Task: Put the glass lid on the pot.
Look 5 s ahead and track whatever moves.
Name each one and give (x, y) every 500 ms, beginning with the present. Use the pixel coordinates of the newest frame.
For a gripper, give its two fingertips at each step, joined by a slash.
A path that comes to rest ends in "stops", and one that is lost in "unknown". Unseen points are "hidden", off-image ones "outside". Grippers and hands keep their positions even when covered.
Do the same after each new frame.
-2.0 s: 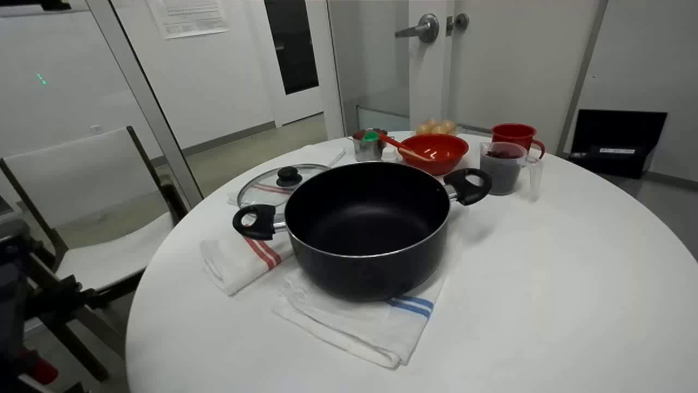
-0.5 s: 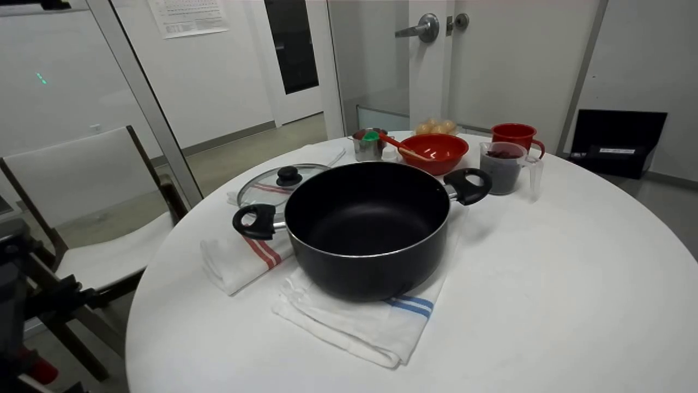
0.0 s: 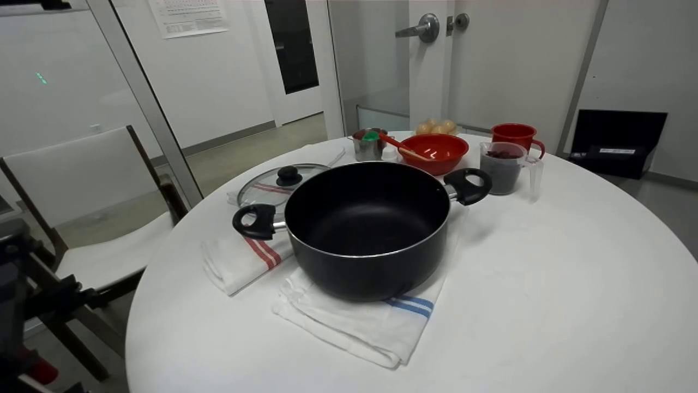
gripper: outside (274, 14)/(218, 19) (300, 98)/(251, 101) (309, 133)/(265, 137) (301, 155)/(261, 159) (295, 166)/(256, 169) (295, 169)/(256, 172) (301, 165)/(262, 169) (302, 169)/(264, 173) (305, 176)/(271, 180) (304, 174)/(283, 177)

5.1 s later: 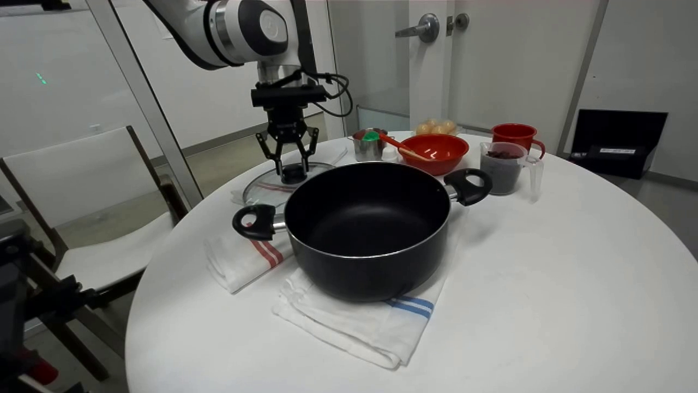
glass lid with black knob: (297, 187) (298, 184) (298, 167) (299, 137) (321, 129) (332, 144) (344, 158) (351, 171) (349, 181) (349, 189) (352, 192)
gripper: (304, 174)/(284, 177) (305, 171)/(285, 174) (306, 150)/(284, 153) (304, 118)/(283, 123) (328, 108)/(303, 112) (354, 117)/(327, 117) (361, 136)/(334, 132) (355, 152)/(329, 145) (352, 164)/(326, 154) (355, 166)/(329, 156) (354, 169)/(330, 159)

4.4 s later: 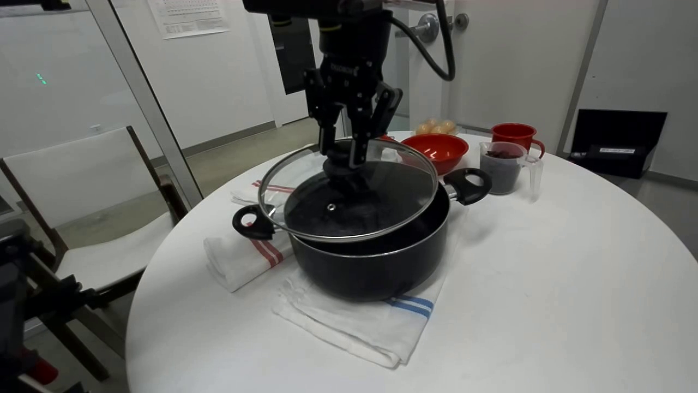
glass lid with black knob: (348, 189) (352, 192) (356, 194) (360, 196) (365, 198) (366, 200) (364, 201) (366, 205) stops
gripper: (355, 166)/(329, 155) (354, 168)/(329, 158) (360, 172)/(337, 162) (368, 179)/(345, 169) (372, 179)/(349, 169) (372, 177)/(348, 167) (369, 181)/(346, 170) (370, 184)/(347, 173) (371, 186)/(348, 175) (387, 180)/(344, 161) (390, 176)/(345, 157)

